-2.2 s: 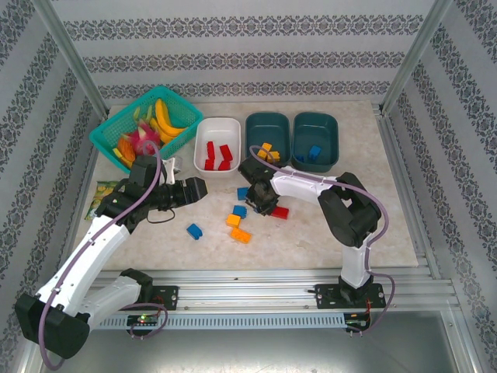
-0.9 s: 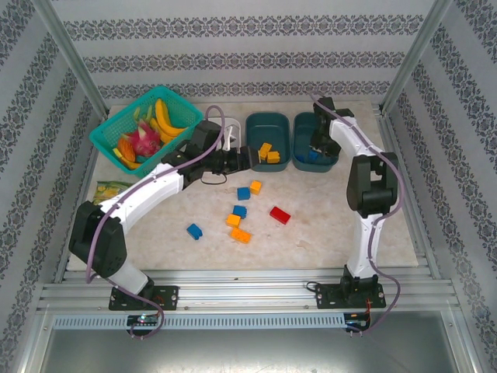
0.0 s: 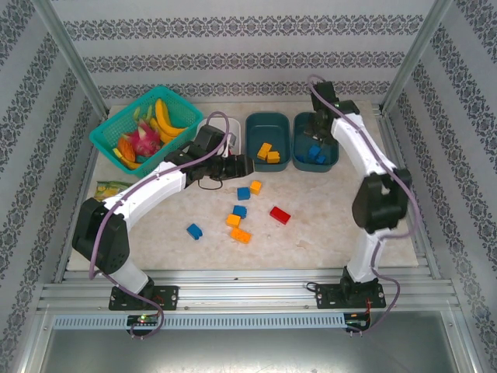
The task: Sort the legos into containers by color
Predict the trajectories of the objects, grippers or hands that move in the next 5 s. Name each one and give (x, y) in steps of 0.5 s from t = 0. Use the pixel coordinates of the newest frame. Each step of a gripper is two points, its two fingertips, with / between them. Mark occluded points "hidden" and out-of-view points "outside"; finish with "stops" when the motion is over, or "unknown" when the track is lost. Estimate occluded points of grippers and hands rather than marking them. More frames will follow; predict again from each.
small orange lego brick: (256, 187) (256, 187) (257, 180) (260, 171) (262, 162) hidden hidden hidden hidden hidden hidden
robot's left gripper: (236, 172)/(252, 169) (252, 174)/(268, 177) (250, 178)/(265, 183) (253, 183)/(261, 186) (259, 156)/(266, 158) (257, 130)/(264, 131) (255, 133)/(262, 134) (252, 136)/(260, 137) (247, 140)/(257, 140) (247, 141)/(260, 140) (253, 140)/(266, 139)
robot's right gripper: (311, 133)/(324, 139) (284, 191)/(303, 195) (285, 205)/(303, 209) (286, 204)/(304, 209) (286, 180)/(303, 186) (286, 155)/(303, 164) (288, 158)/(304, 168) (289, 161)/(305, 172) (289, 162)/(305, 173) stops

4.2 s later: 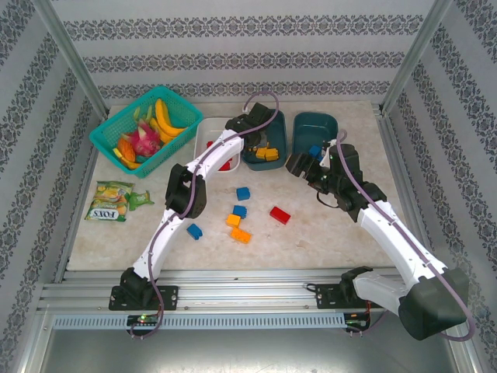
blue lego brick: (243, 194) (243, 194) (243, 194) (243, 194) (243, 194) (243, 194) hidden hidden hidden (308, 144) (308, 145)
robot's left gripper: (247, 140)/(259, 140) (249, 141)/(262, 141) (255, 135)/(269, 133) (220, 149)/(238, 144) (180, 209)/(201, 200) (176, 211)/(196, 201) (185, 207)/(205, 198) (231, 167)/(251, 160) (240, 159)/(260, 154) (238, 162)/(258, 157) (249, 185)/(269, 181)
robot's right gripper: (289, 162)/(305, 173) (289, 164)/(306, 175) (293, 169)/(310, 178) (260, 196)/(282, 196) (234, 195)/(258, 191) (238, 196)/(254, 193) (245, 191)/(255, 190) (306, 149)/(316, 151) (307, 133)/(316, 135) (301, 140)/(317, 142) (294, 139)/(313, 141)

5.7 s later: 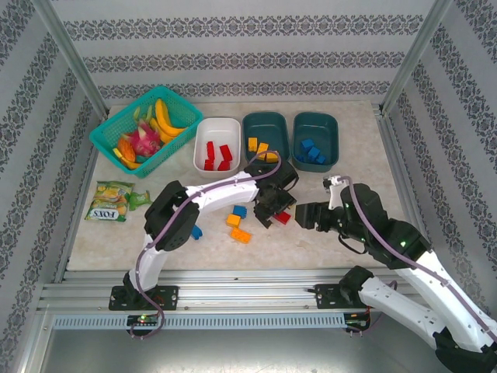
red lego brick: (280, 215) (280, 215) (273, 208) (230, 149) (226, 139) (231, 141) stops
robot's left gripper: (272, 223)/(288, 209) (277, 222)/(285, 213) (270, 212)/(277, 206) (222, 148)/(229, 143) (224, 136)/(230, 131) (225, 142)/(234, 135) (218, 132)/(230, 122) (186, 178)/(202, 168) (175, 207)/(191, 200) (175, 212)/(192, 205) (176, 212)/(192, 206)
robot's right gripper: (296, 208)/(314, 206) (301, 216)/(318, 214) (297, 216)/(314, 214) (264, 194)/(281, 193) (252, 152)/(268, 155) (250, 147)/(266, 152) (248, 153)/(266, 155) (233, 202)/(253, 202) (229, 218)/(252, 222) (235, 208)/(253, 213) (231, 206)/(249, 211)

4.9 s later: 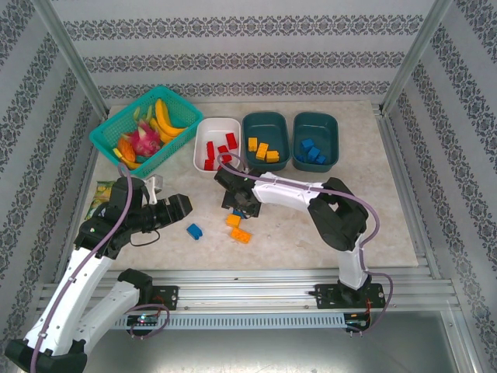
blue lego brick: (240, 211) hidden hidden (318, 141) stops
small orange lego brick: (233, 221) (233, 221) (233, 221) (233, 221) (233, 221) (233, 221) (233, 221) (231, 221) (241, 205) hidden hidden
robot's left gripper: (176, 212)/(192, 206) (178, 212)/(194, 205) (210, 185)/(225, 178) (246, 157)/(260, 150) (249, 152)/(264, 147) (233, 182)/(251, 181) (224, 214)/(244, 216) (223, 220)/(239, 223) (235, 206)/(246, 208) (263, 150)/(273, 150) (267, 139)/(275, 138)
robot's right gripper: (232, 205)/(250, 211) (235, 209)/(245, 211) (283, 156)/(293, 160) (319, 136)/(327, 142) (315, 137)/(323, 145) (302, 117)/(320, 129) (268, 210)/(286, 209) (270, 223)/(287, 221) (268, 216)/(285, 215) (280, 158)/(298, 165) (287, 153)/(304, 162)

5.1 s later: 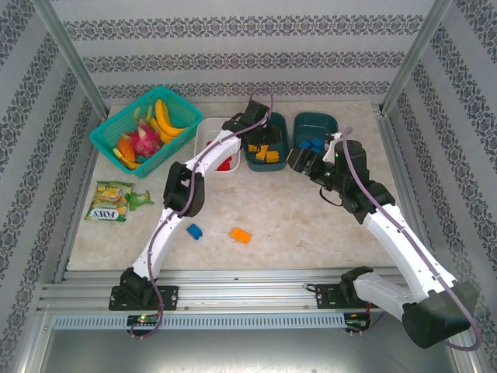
blue lego brick: (194, 232) (194, 232) (194, 232) (194, 232) hidden hidden hidden hidden hidden (305, 134) (304, 133)
robot's left gripper: (268, 138)/(276, 137) (266, 143)/(280, 140) (243, 123)/(259, 117) (165, 214)/(182, 205) (152, 245)/(171, 240) (148, 252)/(166, 248) (172, 232)/(189, 225) (220, 172)/(236, 164) (246, 145)/(261, 137) (248, 141)/(264, 134) (235, 162)/(252, 156)
robot's right gripper: (291, 155)/(307, 165) (293, 158)/(310, 168) (259, 185)/(278, 181) (208, 238)/(223, 223) (184, 235)/(200, 222) (193, 235)/(202, 228) (213, 197)/(221, 194) (301, 131)/(309, 133) (305, 123)/(312, 126) (301, 126)/(315, 131) (280, 115)/(296, 117)

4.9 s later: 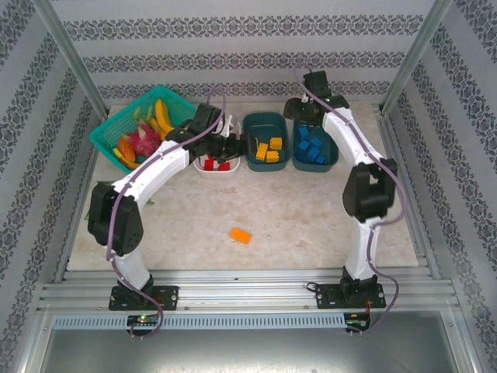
long orange lego brick: (241, 235) (241, 235) (241, 235) hidden hidden (251, 167) (257, 147) (262, 131) stops
robot's left gripper: (239, 156)/(257, 150) (208, 202)/(225, 198) (189, 247)/(204, 242) (186, 246)/(202, 240) (187, 243)/(203, 236) (219, 190)/(234, 181) (231, 150)/(245, 139) (236, 139)/(249, 128) (236, 139)/(249, 129) (211, 153)/(228, 142) (169, 182)/(196, 173)
robot's right gripper: (290, 112)/(306, 116) (245, 209)/(262, 200) (240, 246)/(254, 230) (238, 245)/(248, 233) (240, 236)/(246, 229) (257, 143)/(265, 142) (258, 126)/(265, 129) (260, 129)/(268, 133) (259, 128)/(270, 132) (274, 123)/(290, 127) (308, 176)/(338, 181)

